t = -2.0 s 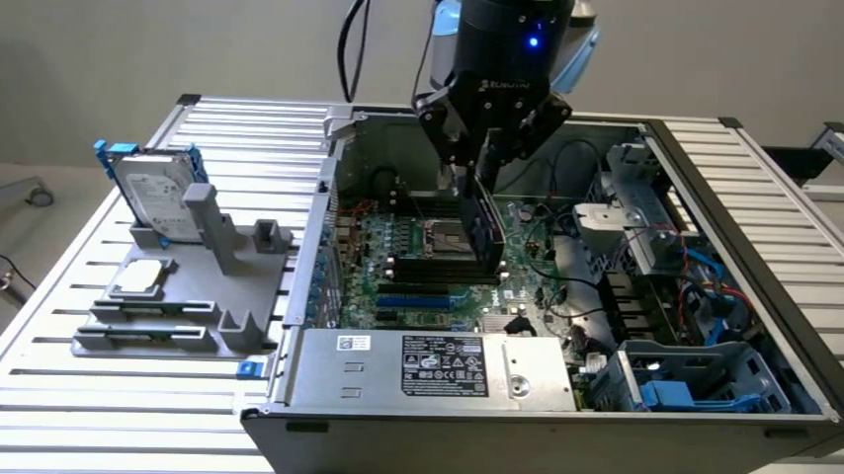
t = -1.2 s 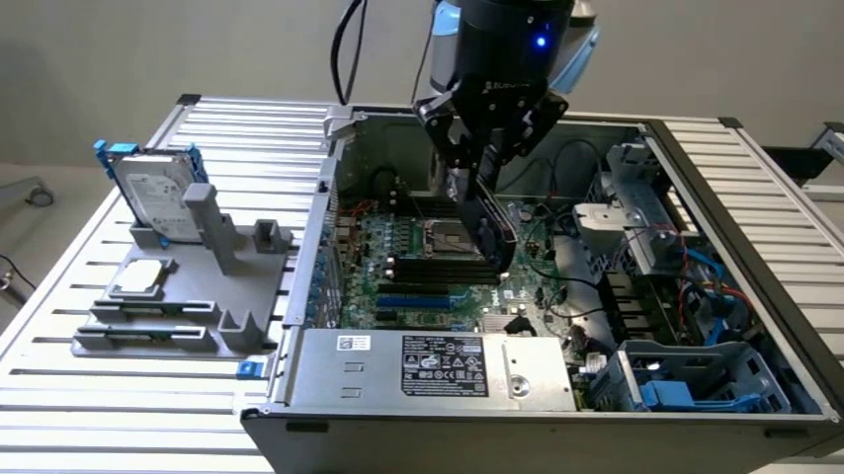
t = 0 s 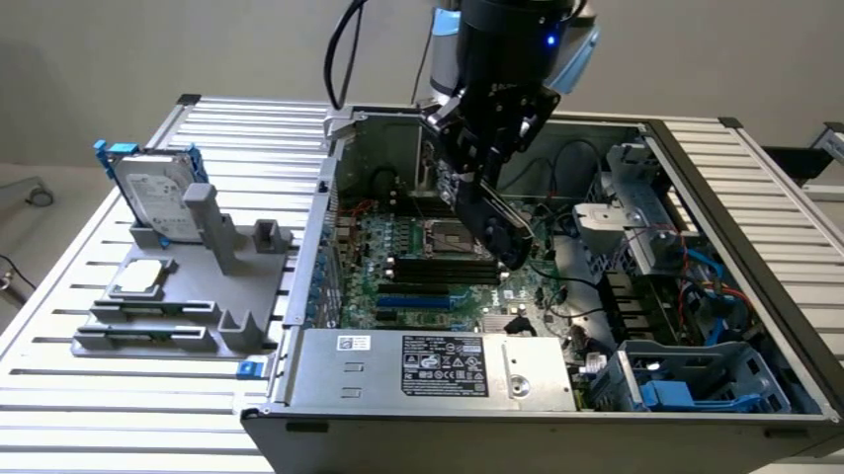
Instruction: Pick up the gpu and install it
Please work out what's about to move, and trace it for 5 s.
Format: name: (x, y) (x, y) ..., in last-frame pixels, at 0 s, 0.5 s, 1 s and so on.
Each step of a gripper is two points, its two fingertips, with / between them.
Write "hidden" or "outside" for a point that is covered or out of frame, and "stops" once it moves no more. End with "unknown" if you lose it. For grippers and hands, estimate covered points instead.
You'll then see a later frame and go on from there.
gripper: (481, 188)/(468, 194) (481, 188)/(469, 195) (481, 188)/(470, 195) (481, 188)/(471, 196) (481, 188)/(473, 197) (481, 188)/(474, 198) (481, 189)/(476, 198) (481, 189)/(477, 200) (481, 190)/(479, 201) stops

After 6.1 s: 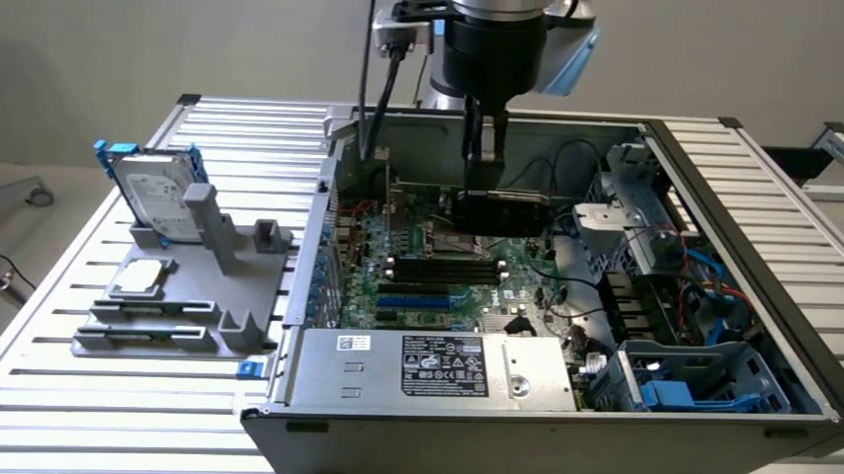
black graphics card: (468, 209) (459, 213) (450, 216) (444, 219) (438, 222) (436, 229) (435, 236) (433, 242) (431, 250) (426, 257) (422, 260)
gripper: (473, 194)/(474, 204) (464, 198)/(465, 209) (454, 201)/(455, 212) (451, 201)/(452, 212) (443, 205)/(444, 216) (442, 207)/(443, 218) (441, 213)/(442, 224) (440, 222)/(441, 234) (439, 233)/(439, 245) (434, 239)/(434, 251) (427, 244)/(427, 256)

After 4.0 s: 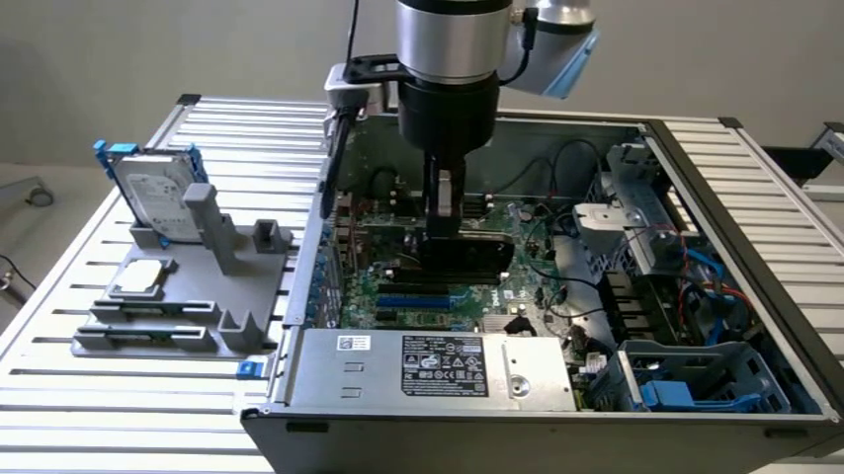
black graphics card: (431, 250) (426, 257) (422, 260) (419, 264) (418, 268) (415, 271) (413, 273) (412, 274) stops
gripper: (439, 233)/(439, 245) (434, 239)/(434, 251) (427, 244)/(427, 256) (426, 249)/(426, 261) (424, 253)/(424, 265) (422, 258)/(422, 270) (421, 261)/(421, 272) (419, 261)/(419, 273) (419, 261)/(419, 273) stops

